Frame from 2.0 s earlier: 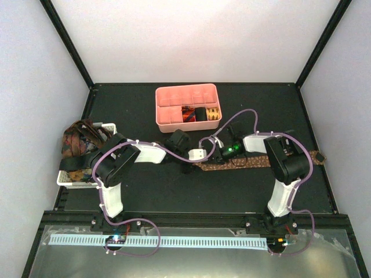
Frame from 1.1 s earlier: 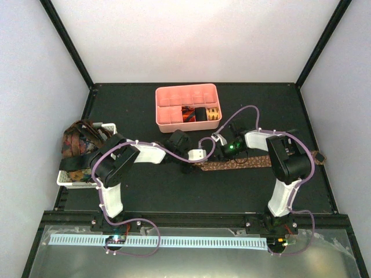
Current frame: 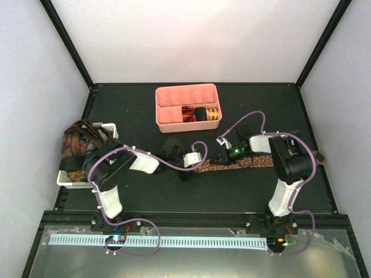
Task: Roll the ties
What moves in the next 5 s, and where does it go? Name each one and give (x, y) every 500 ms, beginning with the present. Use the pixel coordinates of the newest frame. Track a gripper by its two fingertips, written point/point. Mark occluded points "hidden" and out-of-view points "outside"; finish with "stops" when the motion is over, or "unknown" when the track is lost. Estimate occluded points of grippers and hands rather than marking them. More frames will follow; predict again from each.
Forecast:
left gripper: (196, 173)/(193, 167) (197, 171)/(195, 167) (198, 170)/(196, 166) (202, 168)/(199, 164) (206, 166)/(203, 162) (211, 164)/(208, 160) (209, 167)/(206, 163) (202, 169)/(198, 165) (197, 168)/(194, 164) (201, 167)/(196, 163) (209, 164)/(204, 160)

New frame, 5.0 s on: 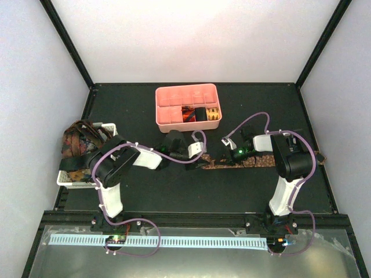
left gripper: (209, 163)/(205, 159) (214, 166)/(210, 161) (214, 166)/(210, 162) (214, 166)/(210, 162) (214, 166)/(210, 162) (214, 166)/(210, 162) (207, 168)/(204, 163) (206, 170)/(203, 164) (211, 168)/(208, 164) (213, 168)/(210, 163) (206, 171)/(204, 166)

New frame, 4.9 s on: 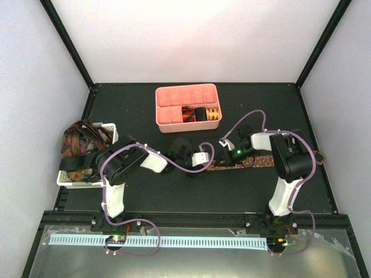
left gripper: (207, 171)/(205, 166) (204, 170)/(202, 166) (214, 166)/(210, 161) (217, 166)/(212, 161) (217, 166)/(213, 161) (215, 166)/(212, 161) (212, 167)/(209, 162) (207, 167)/(205, 161) (211, 163)/(207, 158) (215, 154)/(209, 151) (208, 154)/(207, 150)
right gripper: (214, 164)/(217, 166) (214, 164)/(217, 166) (217, 163)/(220, 166) (218, 162)/(221, 165) (219, 159)/(222, 162) (219, 158)/(222, 161) (219, 158)/(222, 161) (220, 160)/(224, 162) (221, 160)/(224, 162) stops

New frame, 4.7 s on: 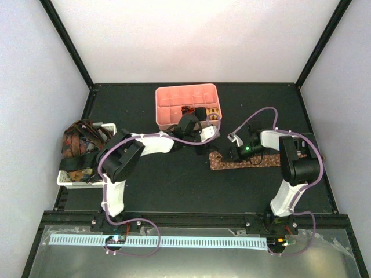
brown floral tie: (265, 161) (261, 161) (257, 162) stops
left gripper: (217, 150)/(212, 148) (202, 156)/(205, 152) (191, 163)/(200, 160) (190, 161)/(198, 158) (189, 157)/(197, 154) (188, 156)/(196, 153) (187, 156)/(196, 153) (188, 163)/(196, 160) (192, 172)/(198, 169) stops
right gripper: (221, 159)/(224, 162) (220, 155)/(223, 158) (217, 154)/(220, 157) (211, 158)/(215, 161) (208, 160)/(212, 162) (208, 160)/(212, 163) (208, 161)/(212, 163) stops

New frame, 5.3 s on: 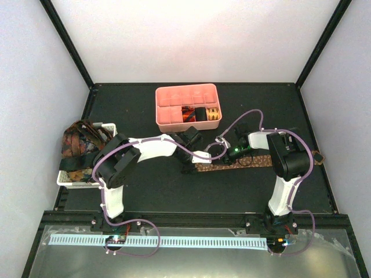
left gripper: (191, 173)/(197, 170) (198, 172)/(206, 168) (201, 171)/(209, 168) (194, 172)/(198, 166) (188, 174)/(189, 167) (188, 175)/(189, 169) (190, 174)/(189, 168) (196, 171)/(195, 165) (207, 168)/(203, 163) (203, 169)/(197, 163) (196, 170)/(190, 164)
right gripper: (211, 162)/(214, 164) (231, 151)/(234, 155) (232, 152)/(236, 157) (221, 157)/(225, 161) (210, 160)/(214, 163) (208, 162)/(212, 164) stops

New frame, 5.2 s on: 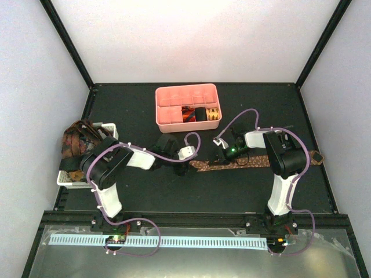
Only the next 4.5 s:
left gripper: (195, 170)/(190, 164) (198, 168)/(193, 162) (204, 167)/(200, 162) (209, 168)/(204, 163) (210, 167)/(205, 162) (207, 168)/(203, 163) (205, 169)/(201, 163) (208, 167)/(201, 162) (208, 170)/(201, 164) (211, 169)/(207, 165)

